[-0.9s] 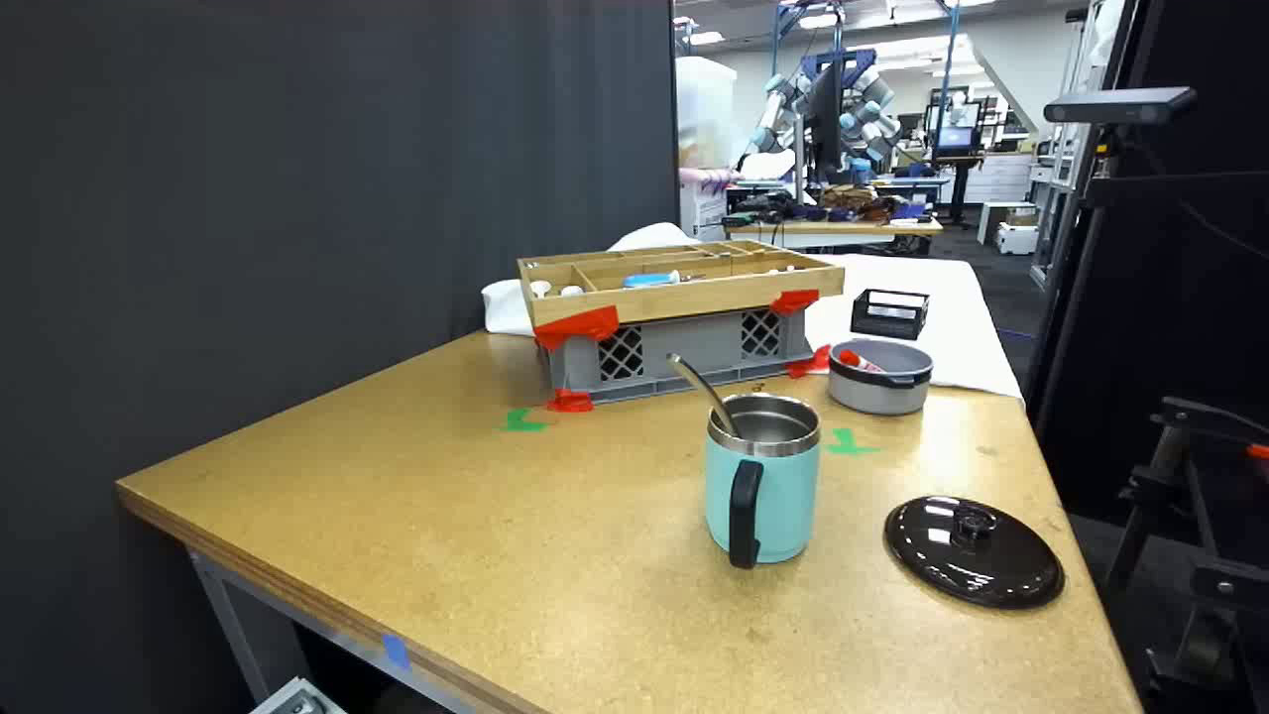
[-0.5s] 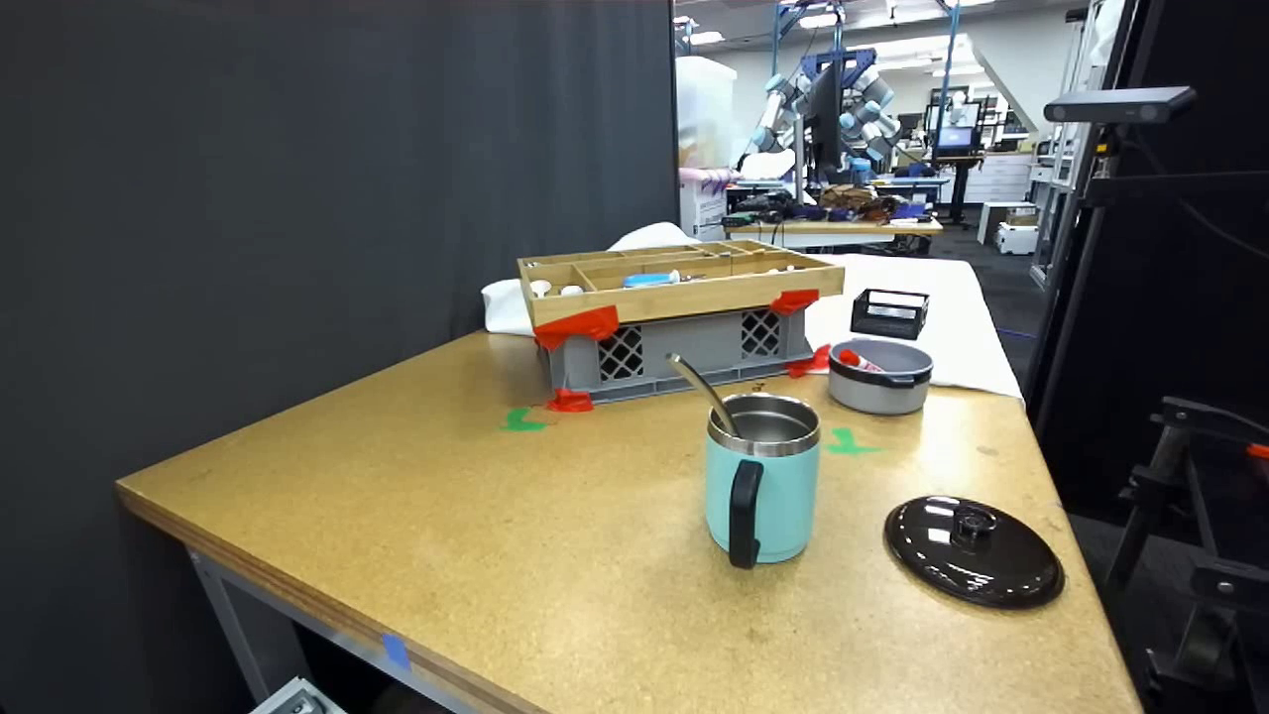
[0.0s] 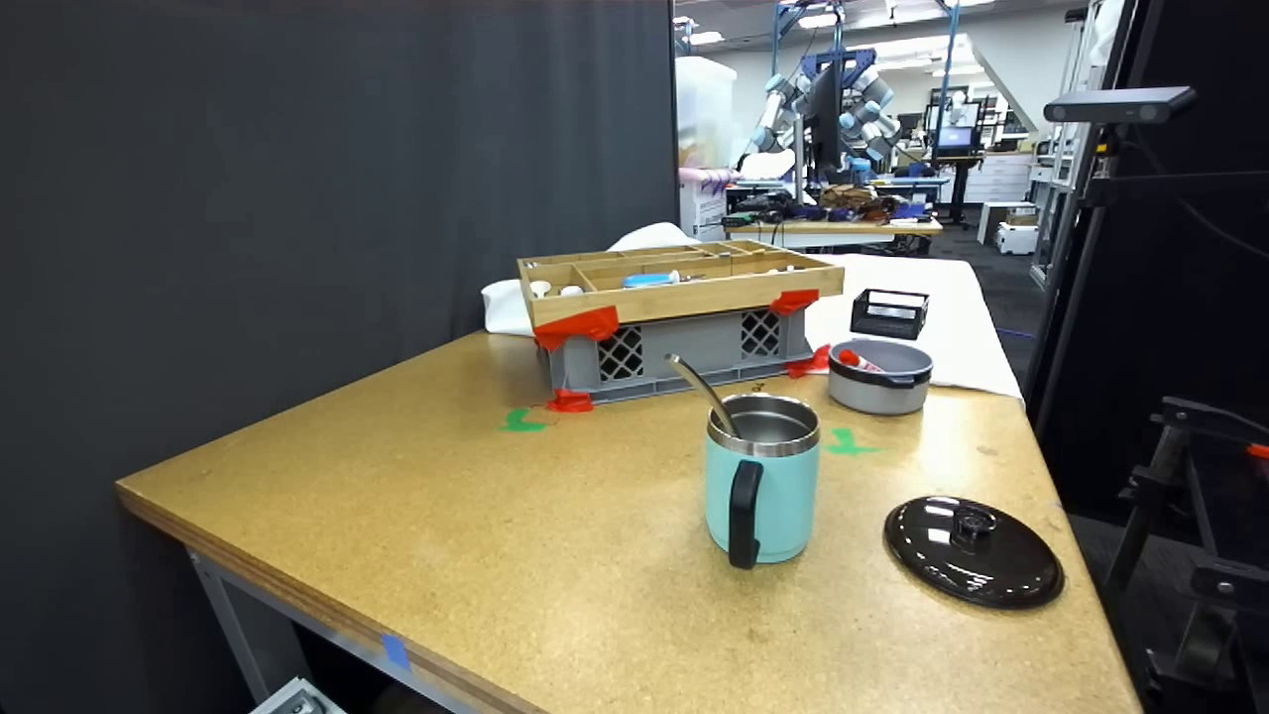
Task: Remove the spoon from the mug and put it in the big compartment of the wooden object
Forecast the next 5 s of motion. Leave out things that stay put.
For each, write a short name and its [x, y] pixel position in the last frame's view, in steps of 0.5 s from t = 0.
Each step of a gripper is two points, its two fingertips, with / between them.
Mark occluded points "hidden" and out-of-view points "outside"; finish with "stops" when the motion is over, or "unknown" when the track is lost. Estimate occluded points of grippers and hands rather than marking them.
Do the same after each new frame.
metal spoon: [734, 438] [734, 438] [734, 438] [734, 438] [734, 438] [734, 438] [734, 438] [723, 431] [688, 374] [656, 206] [680, 167]
teal mug with black handle: [761, 480] [761, 480] [761, 480] [761, 480] [761, 480] [761, 480] [761, 480] [749, 475] [718, 463] [703, 460] [702, 460]
gripper: outside [920, 170]/[807, 165] [841, 269]/[723, 248] [805, 343]/[697, 311] [816, 390]/[704, 354] [815, 426]/[703, 386] [755, 445]/[664, 402] [711, 442]/[678, 424] [669, 381]/[655, 373] [645, 223]/[628, 214] [713, 130]/[699, 123]

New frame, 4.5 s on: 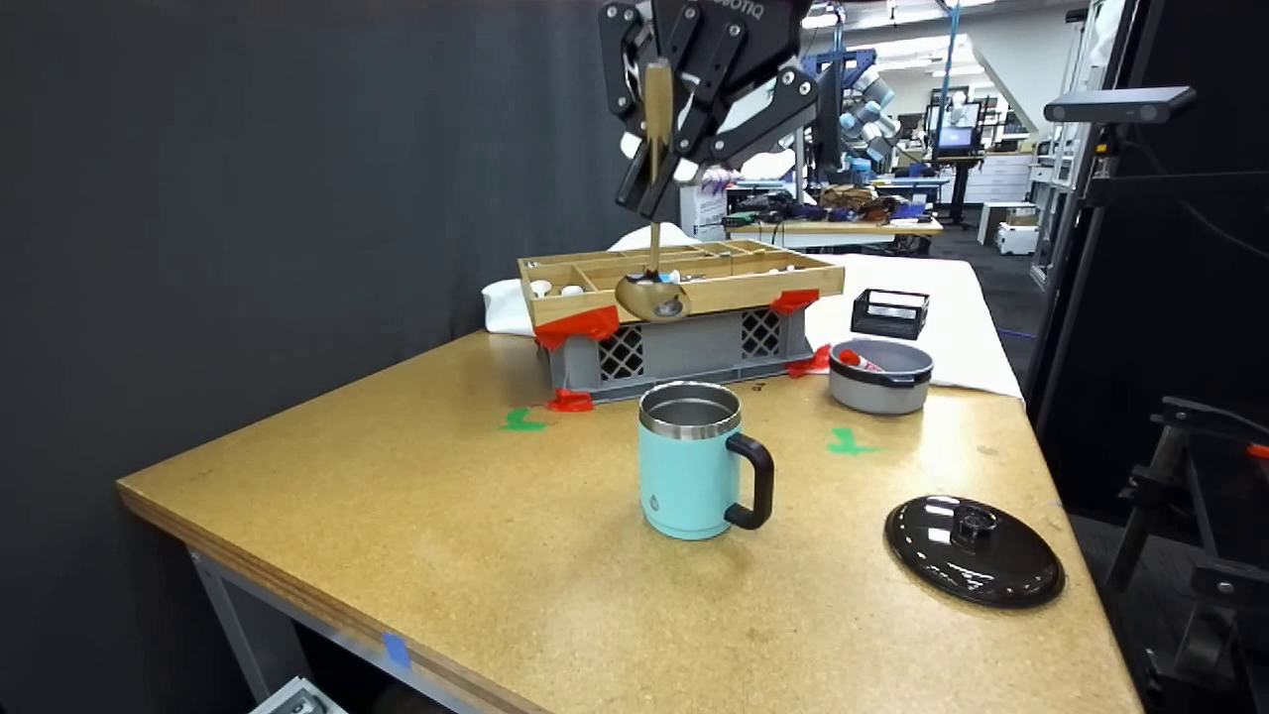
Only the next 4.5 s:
metal spoon: [654, 194] [682, 165] [710, 136] [737, 114] [750, 179] [761, 240] [728, 253] [700, 280] stops
gripper: [647, 217]/[629, 208] [716, 122]/[702, 115] [734, 122]/[722, 116] [712, 108]/[704, 103] [736, 181]/[729, 177] [727, 234]/[721, 229] [704, 224]/[698, 218] [707, 236]/[681, 210] [672, 210]/[605, 174] [750, 139]/[638, 128]

